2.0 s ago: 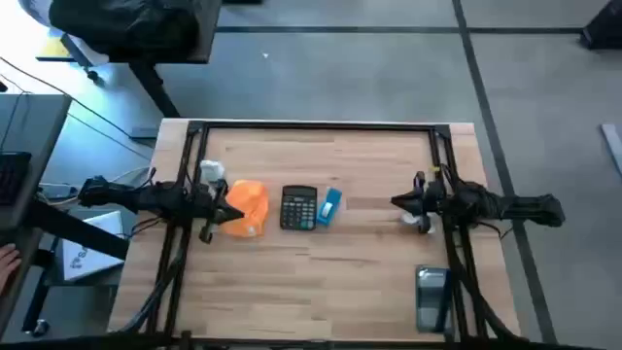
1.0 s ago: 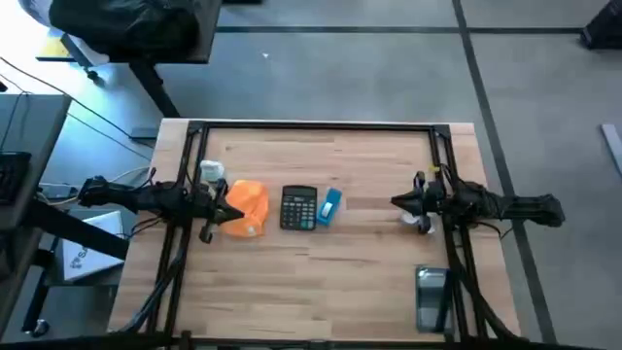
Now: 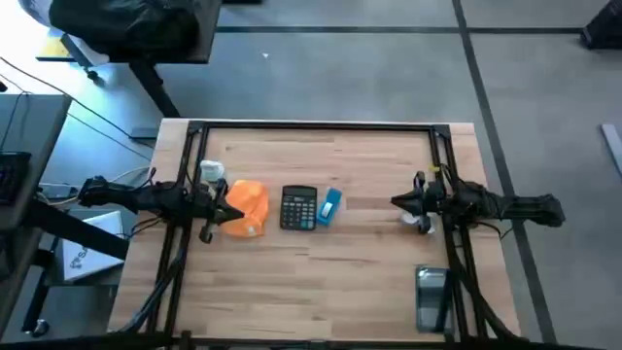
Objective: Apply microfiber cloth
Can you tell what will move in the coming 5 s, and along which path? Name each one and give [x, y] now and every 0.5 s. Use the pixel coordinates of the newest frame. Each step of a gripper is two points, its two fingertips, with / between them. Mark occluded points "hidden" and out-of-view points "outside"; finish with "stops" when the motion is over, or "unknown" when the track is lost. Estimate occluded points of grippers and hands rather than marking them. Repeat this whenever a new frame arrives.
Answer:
left gripper: [244, 216]/[244, 214] [236, 205]/[236, 203] [227, 194]/[227, 193] [225, 192]/[225, 190] [240, 197]/[240, 195] [245, 195]/[245, 193] [249, 200]/[249, 198] [258, 206]/[258, 204] [275, 211]/[276, 207] [295, 217]/[296, 209] [311, 223]/[313, 210]
right gripper: [391, 201]/[391, 199] [391, 201]/[391, 199] [391, 201]/[391, 199] [393, 198]/[393, 196] [406, 173]/[407, 170] [388, 195]/[388, 192] [384, 231]/[383, 228] [399, 276]/[393, 269] [412, 298]/[404, 288] [419, 307]/[410, 294] [415, 305]/[407, 292]

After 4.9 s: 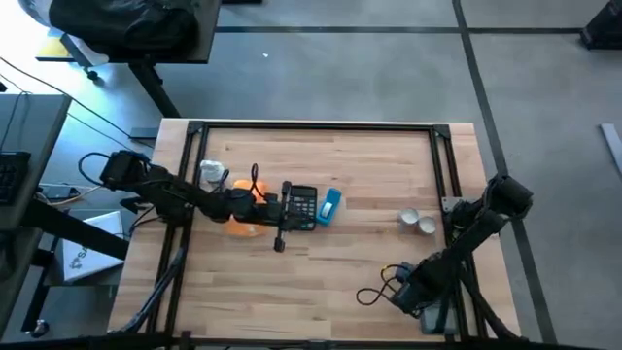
smartphone in teal case: [435, 301] [381, 261] [368, 253] [347, 259] [301, 269] [299, 270] [299, 270] [300, 270] [303, 267] [304, 261] [303, 250]
left gripper: [311, 223]/[313, 211] [309, 224]/[311, 208] [305, 227]/[307, 210] [299, 233]/[301, 219] [287, 255]/[292, 240] [273, 271]/[280, 256] [273, 272]/[280, 256] [282, 276]/[288, 261] [285, 277]/[291, 261] [286, 273]/[292, 256] [284, 263]/[288, 245]
right gripper: [424, 313]/[416, 299] [380, 275]/[372, 262] [369, 267]/[365, 257] [347, 281]/[346, 268] [356, 280]/[351, 262] [337, 287]/[331, 270] [323, 288]/[319, 271] [317, 284]/[315, 268] [314, 278]/[314, 267] [312, 270]/[312, 264] [311, 257]/[311, 251]

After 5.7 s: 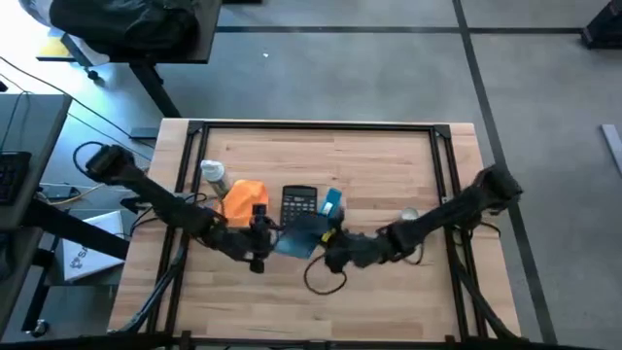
smartphone in teal case: [302, 235] [311, 228] [310, 229] [304, 226] [298, 222] [293, 219] stops
left gripper: [281, 249]/[283, 228] [284, 236]/[280, 220] [276, 227]/[277, 211] [279, 227]/[280, 210] [283, 227]/[284, 209] [285, 226]/[286, 209] [284, 224]/[285, 212] [286, 221]/[286, 217] [285, 222]/[286, 216] [285, 224]/[286, 215] [285, 228]/[286, 214]
right gripper: [310, 239]/[310, 233] [323, 229]/[323, 225] [322, 230]/[322, 226] [316, 227]/[316, 222] [310, 224]/[310, 219] [305, 222]/[305, 217] stops

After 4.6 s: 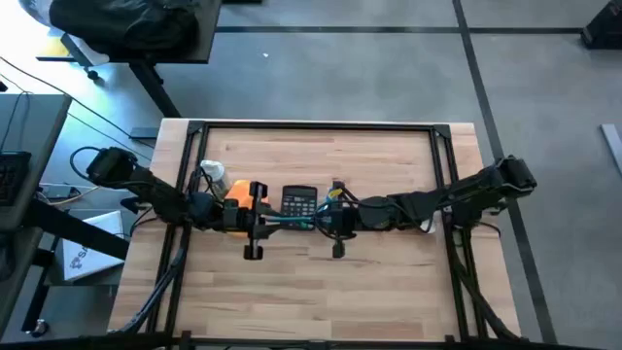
smartphone in teal case: [293, 219] [293, 219] [293, 219] [293, 219] [293, 219] [293, 219] [293, 219] [292, 219] [291, 218] [282, 215] [269, 216]
left gripper: [285, 225]/[286, 215] [285, 228]/[286, 214] [284, 228]/[284, 212] [285, 228]/[285, 213] [285, 228]/[285, 213] [285, 228]/[285, 213] [285, 225]/[285, 215] [285, 222]/[285, 217] [284, 221]/[284, 216] [278, 217]/[278, 213] [266, 218]/[266, 214]
right gripper: [305, 222]/[305, 217] [305, 222]/[305, 217] [305, 222]/[305, 217] [305, 222]/[305, 217] [305, 222]/[305, 217] [305, 222]/[305, 217] [305, 222]/[305, 217] [306, 223]/[306, 216] [305, 226]/[306, 213] [309, 223]/[311, 204] [312, 222]/[315, 200]

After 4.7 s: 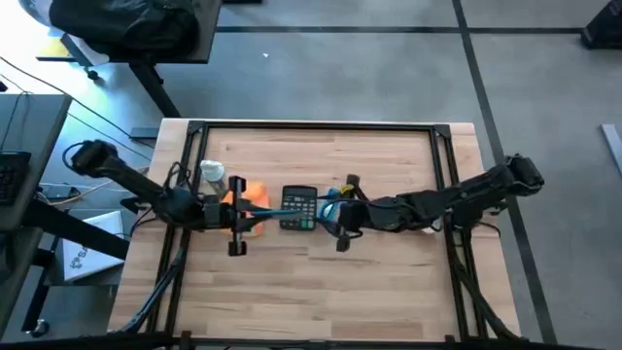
smartphone in teal case: [275, 213] [265, 219] [280, 220] [283, 218] [286, 217] [290, 216] [295, 217] [296, 217] [296, 217] [301, 217] [321, 199]
left gripper: [272, 215]/[272, 211] [261, 221]/[261, 216] [277, 222]/[277, 218] [279, 220]/[279, 216] [281, 218]/[281, 214] [283, 217]/[284, 212] [291, 219]/[291, 214] [292, 219]/[292, 214] [292, 220]/[292, 214] [288, 223]/[288, 209] [277, 210]/[275, 198]
right gripper: [313, 218]/[318, 197] [311, 226]/[313, 202] [298, 229]/[301, 207] [299, 229]/[301, 207] [299, 228]/[301, 206] [299, 227]/[300, 206] [299, 227]/[300, 207] [299, 223]/[299, 212] [299, 220]/[299, 215] [303, 219]/[303, 214] [324, 202]/[325, 197]

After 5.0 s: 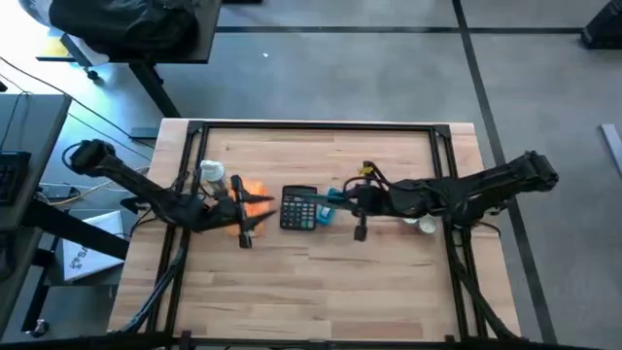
smartphone in teal case: [321, 199] [320, 199] [320, 199] [320, 200] [323, 202] [327, 205] [331, 208] [331, 208] [331, 207] [334, 192] [342, 185]
spray bottle with white cap: [216, 179] [216, 179] [216, 179] [216, 179] [216, 179] [216, 179] [216, 179] [218, 175] [221, 171] [227, 181] [240, 206]
left gripper: [277, 210]/[275, 198] [260, 187]/[255, 176] [229, 175]/[228, 162] [206, 177]/[209, 160] [202, 179]/[211, 159] [204, 179]/[221, 157] [206, 178]/[231, 155] [208, 174]/[232, 153] [209, 170]/[233, 151] [212, 175]/[230, 159] [224, 195]/[238, 184]
right gripper: [324, 202]/[325, 197] [324, 202]/[325, 197] [324, 202]/[325, 197] [324, 203]/[325, 198] [325, 204]/[326, 199] [326, 206]/[327, 201] [328, 208]/[328, 203] [327, 208]/[328, 203] [327, 207]/[328, 202] [330, 193]/[332, 188] [336, 186]/[340, 181]

